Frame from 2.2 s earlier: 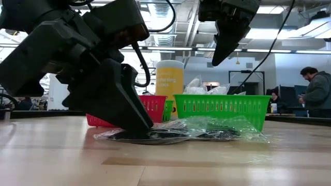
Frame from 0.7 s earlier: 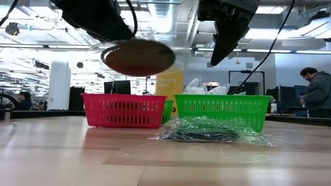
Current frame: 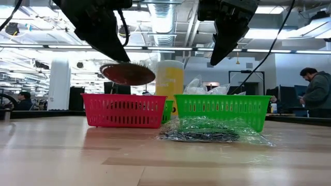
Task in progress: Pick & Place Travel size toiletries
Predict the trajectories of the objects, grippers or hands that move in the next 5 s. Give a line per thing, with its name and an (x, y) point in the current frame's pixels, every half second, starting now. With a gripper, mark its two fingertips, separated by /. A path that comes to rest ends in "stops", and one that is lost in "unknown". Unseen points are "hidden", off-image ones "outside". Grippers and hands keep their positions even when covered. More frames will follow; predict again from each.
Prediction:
black round item in clear plastic bag: (129, 73) (126, 86) (123, 100) stops
robot's left gripper: (131, 66)/(131, 66) (131, 78)/(131, 78) (123, 93)/(123, 93) (125, 83)/(127, 82) (148, 48)/(148, 43) (154, 66)/(152, 61) (156, 63)/(154, 57) (159, 56)/(157, 48) (160, 52)/(158, 45) stops
robot's right gripper: (213, 63)/(212, 66) (213, 63)/(212, 66) (212, 62)/(211, 65) (211, 62)/(210, 65) (210, 61)/(209, 64) (211, 60)/(210, 63) (248, 35)/(238, 46) (290, 81)/(269, 89) (268, 117)/(256, 118) (250, 130)/(241, 129) (258, 144)/(245, 139)

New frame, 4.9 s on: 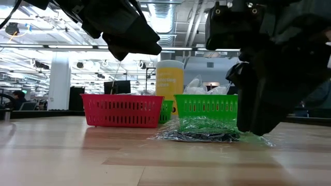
black round item in clear plastic bag: (208, 132) (202, 130) (202, 121) (202, 111) (199, 69) (196, 26) (192, 3) (189, 2) hidden hidden hidden
robot's left gripper: (160, 51)/(158, 43) (160, 52)/(158, 44) (160, 52)/(158, 44) (160, 51)/(158, 44) (162, 48)/(160, 39) (186, 13)/outside (189, 12)/outside (186, 13)/outside (184, 5)/outside outside outside
robot's right gripper: (256, 135)/(243, 133) (258, 161)/(249, 154) (258, 154)/(258, 154) (244, 99)/(244, 99) (234, 55)/(234, 55) (241, 9)/(241, 9) outside outside outside outside outside

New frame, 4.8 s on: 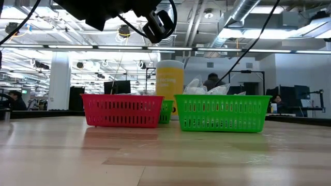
black round item in clear plastic bag: hidden hidden (188, 28) (131, 52) (125, 69) (124, 74) (124, 78) (125, 87) (126, 93) stops
robot's left gripper: outside outside (173, 27)/(173, 27) (126, 49)/(126, 49) (118, 69)/(118, 69) (117, 70)/(117, 70) (116, 78)/(116, 78) (117, 83)/(116, 84) (117, 83)/(116, 84) (126, 39)/(125, 35) (124, 35)/(121, 28)
robot's right gripper: outside outside outside outside outside (242, 8)/(244, 8) (256, 29)/(258, 29) (256, 29)/(258, 29) (255, 29)/(258, 29) (255, 38)/(257, 37) (256, 29)/(256, 29)

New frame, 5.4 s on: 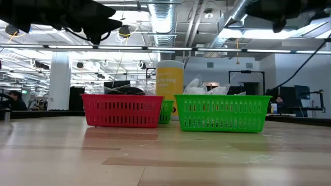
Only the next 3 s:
robot's left gripper: (122, 22)/(116, 13) (120, 35)/(114, 26) (112, 50)/(106, 43) (97, 41)/(90, 34) (89, 34)/(81, 26) (86, 41)/(80, 33) (86, 40)/(80, 31)
robot's right gripper: (245, 13)/(245, 13) (235, 31)/(235, 31) (232, 40)/(232, 40) (233, 47)/(232, 47) (241, 59)/(241, 59) (244, 66)/(244, 67) (244, 66)/(244, 66)

